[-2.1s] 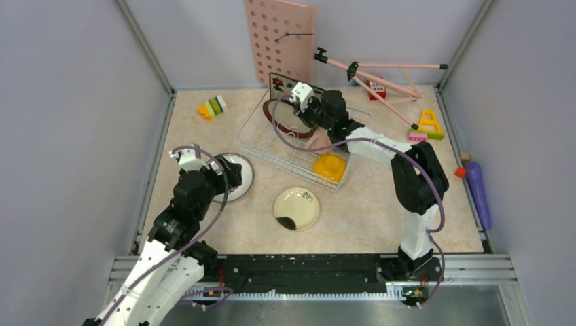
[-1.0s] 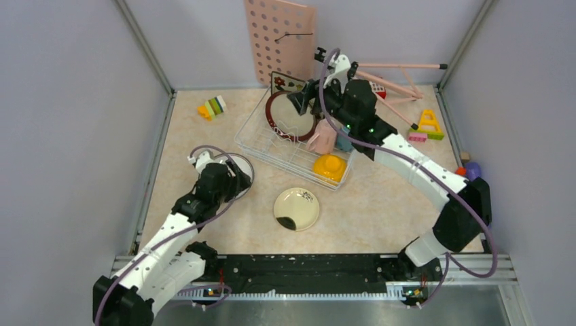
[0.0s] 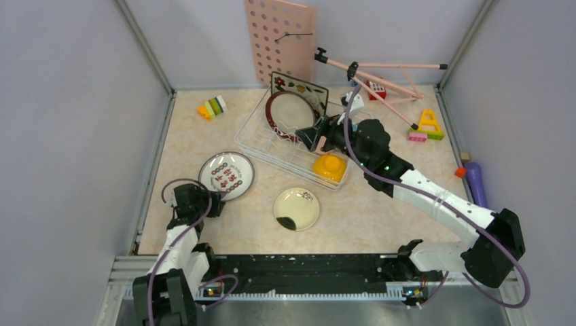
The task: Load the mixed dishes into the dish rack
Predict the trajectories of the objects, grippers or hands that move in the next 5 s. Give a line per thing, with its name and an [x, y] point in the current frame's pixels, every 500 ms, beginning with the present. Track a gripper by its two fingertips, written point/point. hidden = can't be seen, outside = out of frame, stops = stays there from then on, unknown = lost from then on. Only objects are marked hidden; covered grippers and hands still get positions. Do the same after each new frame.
white plate with red characters: [226, 176] [213, 171] [204, 156] [213, 132] [242, 130] [262, 114] [281, 100] [282, 109] [280, 117] [284, 125] [285, 124]
robot's left gripper: [224, 201]/[225, 192] [211, 196]/[211, 196] [196, 181]/[196, 181] [204, 158]/[204, 158] [223, 155]/[223, 155] [220, 161]/[231, 153] [222, 166]/[237, 160] [220, 165]/[236, 159] [220, 166]/[237, 159] [222, 167]/[238, 160] [245, 178]/[259, 169]
robot's right gripper: [297, 131]/[313, 125] [300, 130]/[316, 125] [286, 144]/[299, 142] [268, 135]/[280, 131] [267, 126]/[278, 123] [280, 121]/[280, 121] [303, 89]/[304, 88] [296, 95]/[297, 95] [293, 104]/[294, 103] [296, 118]/[303, 111] [298, 116]/[314, 104]

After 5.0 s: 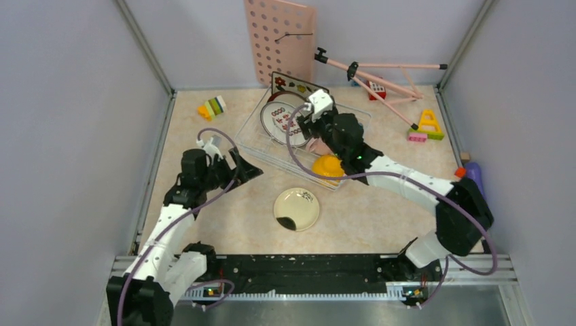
small cream plate with dark patch: [296, 209] [296, 209] [296, 209] [302, 205] [297, 202] [295, 198] [296, 194] [298, 168] [299, 123] [291, 122] [286, 129]
robot's left gripper: [247, 179]/[261, 171] [260, 208]/[274, 200] [272, 208]/[285, 202] [281, 205]/[281, 205] [277, 194]/[277, 194] [271, 191]/[271, 191] [273, 188]/[273, 188] [252, 181]/[269, 182] [239, 182]/[258, 181] [232, 182]/[250, 179] [229, 179]/[246, 175]
robot's right gripper: [298, 116]/[315, 105] [317, 148]/[334, 141] [322, 150]/[340, 146] [323, 153]/[341, 149] [311, 176]/[326, 169] [309, 184]/[320, 178] [308, 183]/[310, 182] [318, 160]/[318, 159] [315, 116]/[315, 115] [302, 109]/[302, 109] [294, 118]/[294, 118]

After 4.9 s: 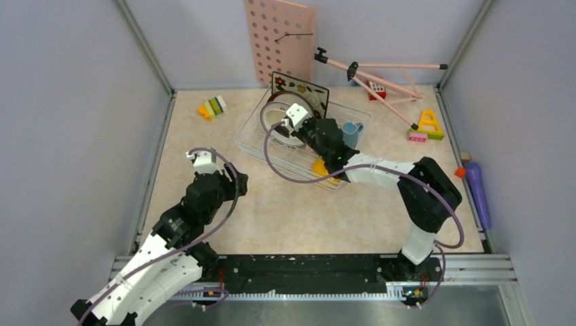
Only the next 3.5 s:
robot's left gripper: [229, 179]/[246, 176] [230, 179]/[247, 175] [237, 180]/[257, 178] [224, 171]/[245, 169] [194, 168]/[215, 159] [200, 162]/[219, 158] [195, 159]/[217, 154] [197, 157]/[221, 153]
robot's right gripper: [294, 117]/[295, 117] [285, 130]/[297, 117] [299, 120]/[317, 108] [369, 154]/[390, 151] [379, 167]/[405, 168] [384, 158]/[408, 161] [385, 156]/[409, 158] [389, 156]/[415, 161]

